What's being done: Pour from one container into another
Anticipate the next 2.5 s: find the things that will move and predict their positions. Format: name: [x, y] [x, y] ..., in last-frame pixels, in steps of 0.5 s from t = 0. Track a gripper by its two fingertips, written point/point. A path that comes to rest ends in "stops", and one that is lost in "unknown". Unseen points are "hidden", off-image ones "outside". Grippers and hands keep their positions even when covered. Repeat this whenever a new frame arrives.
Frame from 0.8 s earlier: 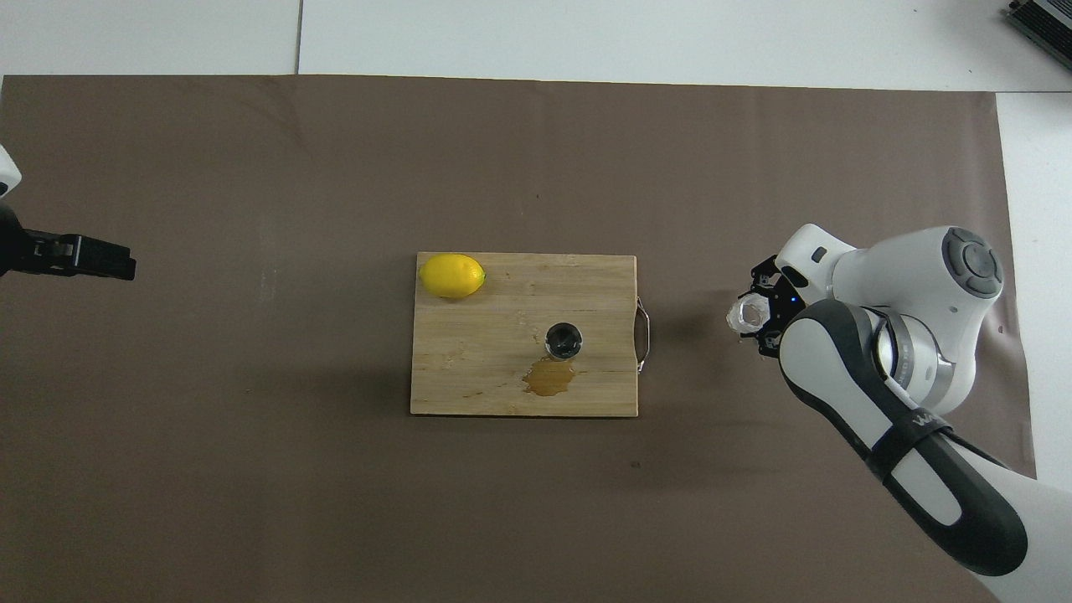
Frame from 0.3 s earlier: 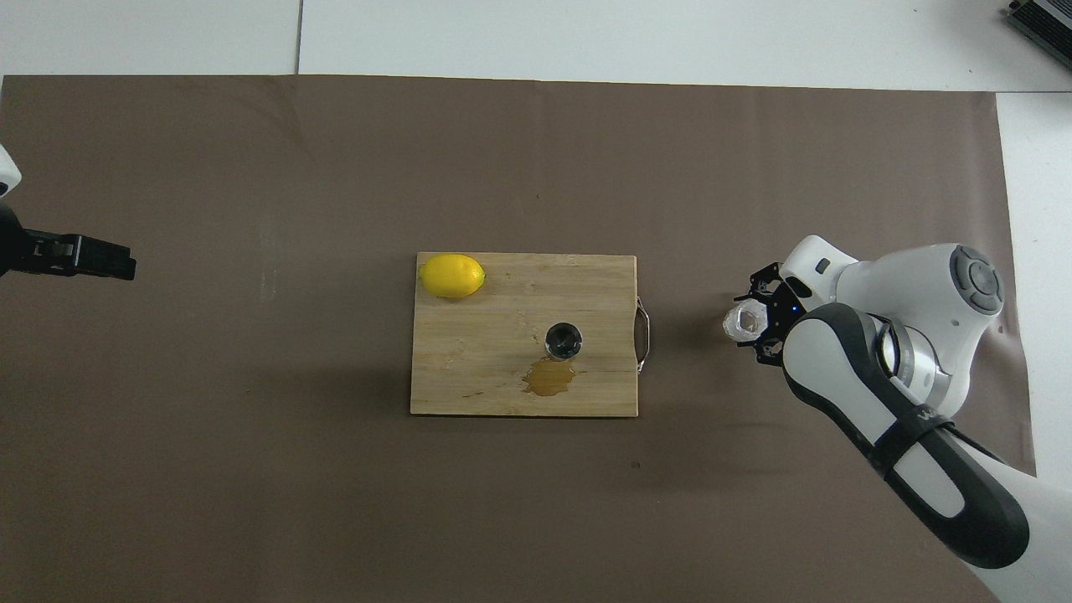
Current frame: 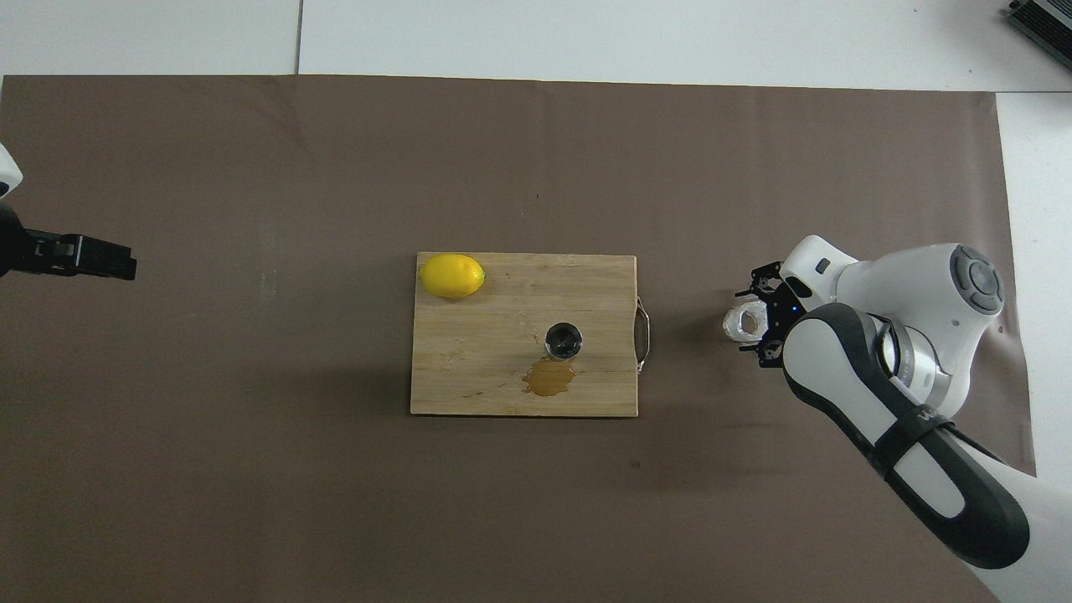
robot's left gripper: [124, 267]/[35, 262] [120, 266]/[30, 261] [104, 260]/[11, 256] [94, 258]/[0, 255] [79, 240]/outside [82, 241]/outside
robot's right gripper: [739, 297]/[744, 347] [767, 292]/[773, 356] [887, 270]/[856, 337] [925, 269]/[849, 297] [948, 291]/[857, 281] [949, 293]/[858, 280]

